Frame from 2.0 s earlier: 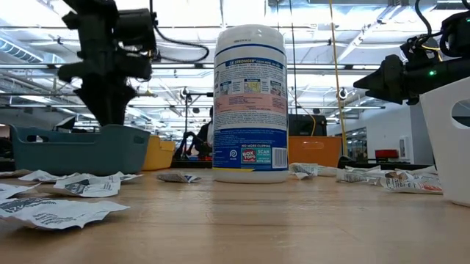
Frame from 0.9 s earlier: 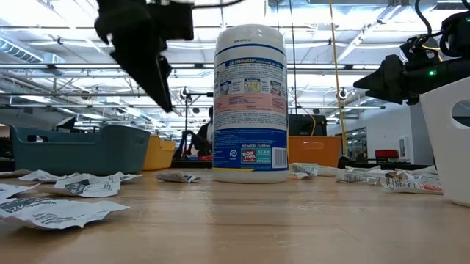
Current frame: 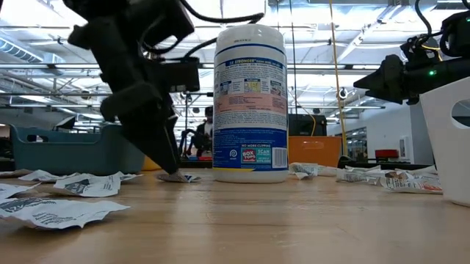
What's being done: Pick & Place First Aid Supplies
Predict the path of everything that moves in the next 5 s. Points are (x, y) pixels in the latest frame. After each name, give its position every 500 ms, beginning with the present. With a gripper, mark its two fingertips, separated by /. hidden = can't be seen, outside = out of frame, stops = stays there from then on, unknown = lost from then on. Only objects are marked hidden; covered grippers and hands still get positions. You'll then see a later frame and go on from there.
small white printed packet: (178, 177) (181, 177) (173, 160) (166, 113) (145, 97) hidden hidden hidden hidden hidden hidden
robot's left gripper: (185, 163)/(181, 168) (176, 181)/(170, 185) (171, 162)/(171, 162) (169, 114)/(169, 114) (138, 101)/(138, 101) (86, 126)/(86, 126) (60, 149)/(60, 149) (59, 149)/(61, 144) (54, 147)/(56, 132) (75, 128)/(79, 108) (132, 88)/(128, 65)
robot's right gripper: (356, 90)/(367, 96) (356, 90)/(367, 96) (356, 90)/(367, 96) (356, 90)/(367, 97) (356, 91)/(366, 97) (356, 91)/(366, 97) (356, 91)/(366, 97) (356, 91)/(366, 97) (356, 67)/(367, 78) (346, 62)/(356, 74) (333, 60)/(336, 71)

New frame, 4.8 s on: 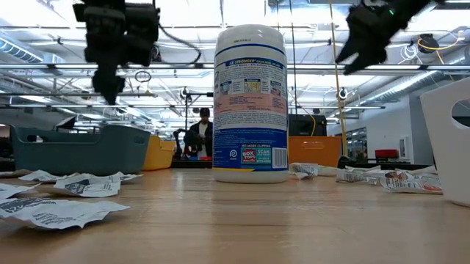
small white printed packet: (303, 171) (303, 171) (303, 171) (303, 171) (302, 171) (307, 152) (312, 76) (276, 8) hidden hidden hidden
robot's left gripper: (114, 105)/(113, 83) (149, 65)/(143, 42) (151, 55)/(142, 31) (149, 53)/(140, 28) (150, 53)/(140, 28) (151, 56)/(141, 33) (160, 53)/(151, 30) (200, 23)/(195, 1) outside outside outside
robot's right gripper: (334, 58)/(341, 68) (339, 62)/(330, 78) (321, 109)/(312, 118) (321, 150)/(314, 154) (320, 165)/(315, 167) (320, 158)/(320, 158) (320, 75)/(320, 75) (280, 14)/(280, 14) outside outside outside

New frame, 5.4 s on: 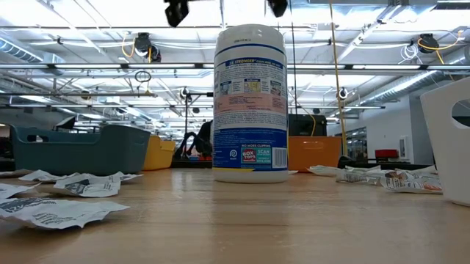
small white printed packet: hidden (162, 46) (113, 95) hidden hidden hidden hidden hidden hidden hidden hidden
robot's left gripper: outside (135, 62)/(135, 62) (108, 95)/(108, 95) (98, 142)/(98, 142) (110, 143)/(110, 143) (111, 143)/(109, 142) (118, 127)/(119, 117) (131, 94)/(136, 78) (111, 77)/(122, 48) (109, 52)/(121, 22) (106, 35)/(126, 4)
robot's right gripper: outside outside outside outside (287, 24)/(286, 40) (332, 65)/(328, 82) (348, 84)/(347, 96) (359, 75)/(357, 87) (358, 61)/(356, 74) stops

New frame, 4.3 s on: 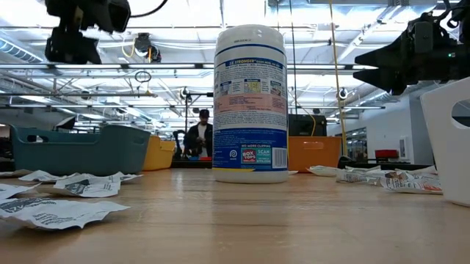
white packet with black print: (57, 213) (57, 213) (57, 213) (57, 213) (53, 213) (61, 198) (105, 87) (123, 36) (151, 70) (142, 89) hidden
robot's left gripper: (103, 61)/(112, 30) (96, 46)/(113, 18) (100, 16)/outside (52, 81)/(72, 49) (42, 192)/(61, 194) (53, 206)/(55, 207) (102, 81)/(102, 79) (107, 29)/(106, 27) (157, 75)/(157, 74) (138, 97)/(139, 97) (142, 147)/(142, 147)

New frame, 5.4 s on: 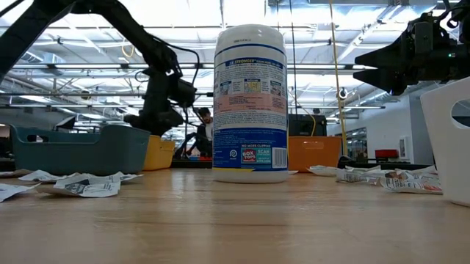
white packet with black print: (112, 177) (112, 177) (112, 177) (112, 177) (112, 177) (111, 177) (109, 175) (89, 147) (98, 102) (137, 111) hidden
robot's left gripper: (142, 152)/(150, 153) (134, 129)/(150, 129) (145, 107)/(155, 103) (126, 90)/(132, 80) (110, 121)/(112, 115) (102, 171)/(103, 173) (96, 183)/(94, 186) (77, 153)/(77, 153) (87, 105)/(87, 105) (129, 114)/(129, 114) (122, 126)/(122, 126)

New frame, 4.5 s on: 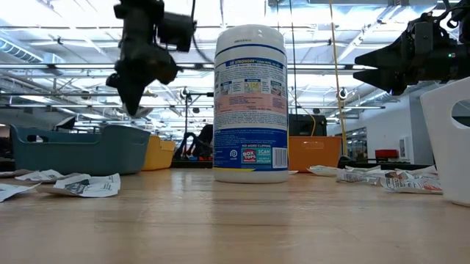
robot's left gripper: (129, 114)/(129, 114) (122, 126)/(122, 126) (132, 154)/(132, 154) (131, 156)/(140, 156) (122, 136)/(147, 135) (89, 116)/(120, 116) (25, 96)/(67, 101) outside/(12, 117) outside/(27, 153) outside/(32, 177) outside/(26, 183)

